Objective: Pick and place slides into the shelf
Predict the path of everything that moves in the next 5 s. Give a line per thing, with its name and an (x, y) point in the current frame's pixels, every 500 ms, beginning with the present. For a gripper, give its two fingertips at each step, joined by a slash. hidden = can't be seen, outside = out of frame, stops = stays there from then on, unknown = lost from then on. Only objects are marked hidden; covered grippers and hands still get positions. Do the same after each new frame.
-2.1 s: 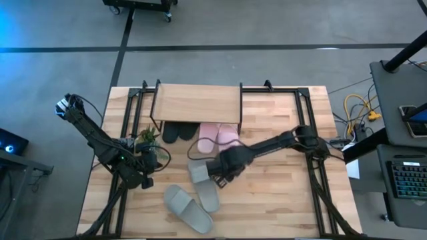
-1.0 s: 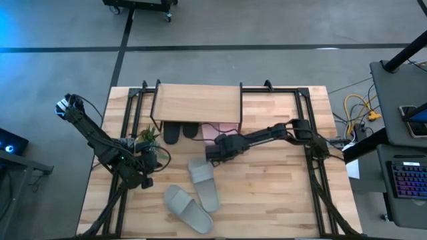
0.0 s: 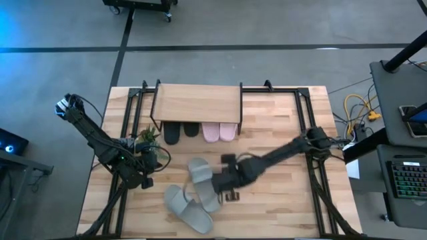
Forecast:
gray slide sandal: (204, 185) (204, 185) (203, 182) (194, 167) (200, 121) (203, 103) (206, 103) stops
robot's left gripper: (162, 166)/(162, 166) (162, 168)/(162, 168) (162, 169)/(162, 169) (162, 169)/(162, 169) (162, 169)/(162, 169) (162, 169)/(162, 169) (165, 168)/(165, 168) (174, 170)/(174, 170) (186, 186)/(186, 186) (195, 211)/(195, 211) (189, 207)/(192, 210)
robot's right gripper: (223, 177)/(223, 174) (211, 184)/(209, 174) (203, 175)/(202, 167) (196, 154)/(196, 154) (207, 95)/(207, 95) (208, 95)/(209, 92) (214, 102)/(216, 95) (222, 140)/(227, 131) (248, 155)/(254, 146) (261, 159)/(266, 150) (266, 153)/(271, 144)

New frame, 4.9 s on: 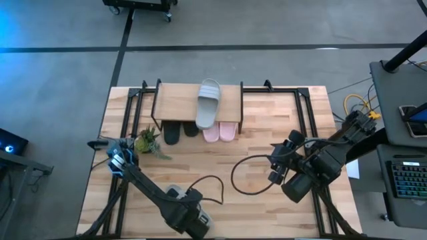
gray slide sandal: (188, 209) (185, 206) (181, 202) (186, 192) (189, 145) (184, 111) (180, 99) (186, 101) stops
robot's left gripper: (189, 208)/(192, 209) (183, 204)/(190, 209) (174, 196)/(180, 203) (178, 188)/(178, 189) (189, 141)/(189, 141) (175, 88)/(175, 88) (181, 82)/(181, 82) (188, 85)/(188, 85) (188, 89)/(189, 91) (187, 87)/(190, 94) (186, 121)/(188, 128)
robot's right gripper: (266, 154)/(271, 145) (264, 148)/(269, 139) (264, 145)/(269, 136) (263, 140)/(268, 132) (261, 134)/(268, 126) (261, 117)/(269, 111) (261, 112)/(269, 107) (261, 112)/(269, 107) (261, 112)/(269, 107) (261, 113)/(269, 107) (257, 133)/(263, 126)

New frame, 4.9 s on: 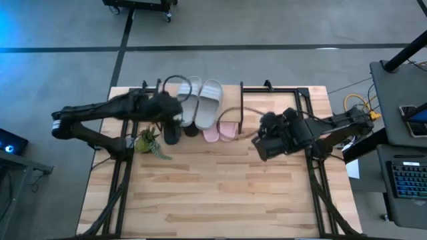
robot's left gripper: (181, 110)/(184, 116) (177, 127)/(178, 134) (173, 137)/(170, 145) (165, 127)/(163, 134) (165, 133)/(164, 139) (163, 131)/(162, 138) (165, 131)/(164, 138) (169, 134)/(168, 141) (172, 135)/(171, 141) (170, 131)/(170, 137) (169, 140)/(167, 146)
robot's right gripper: (260, 125)/(268, 119) (270, 136)/(275, 129) (280, 126)/(282, 120) (284, 133)/(283, 127) (280, 137)/(280, 132) (288, 124)/(287, 120) (292, 119)/(291, 115) (280, 124)/(280, 120) (276, 117)/(278, 114) (274, 119)/(276, 117) (273, 125)/(274, 122)

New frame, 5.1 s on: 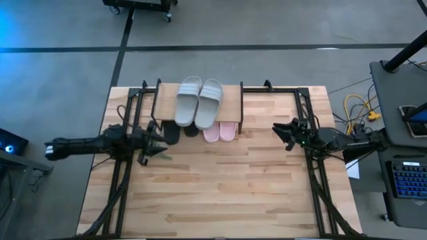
robot's left gripper: (170, 142)/(168, 149) (174, 144)/(172, 151) (172, 143)/(170, 150) (171, 143)/(170, 149) (171, 143)/(170, 149) (171, 143)/(170, 149) (171, 143)/(170, 149) (172, 143)/(170, 150) (172, 143)/(170, 150) (172, 134)/(171, 141) (171, 131)/(171, 137)
robot's right gripper: (272, 127)/(273, 124) (272, 128)/(273, 125) (273, 143)/(272, 139) (272, 134)/(272, 131) (272, 134)/(273, 129) (270, 141)/(271, 134) (270, 147)/(271, 139) stops

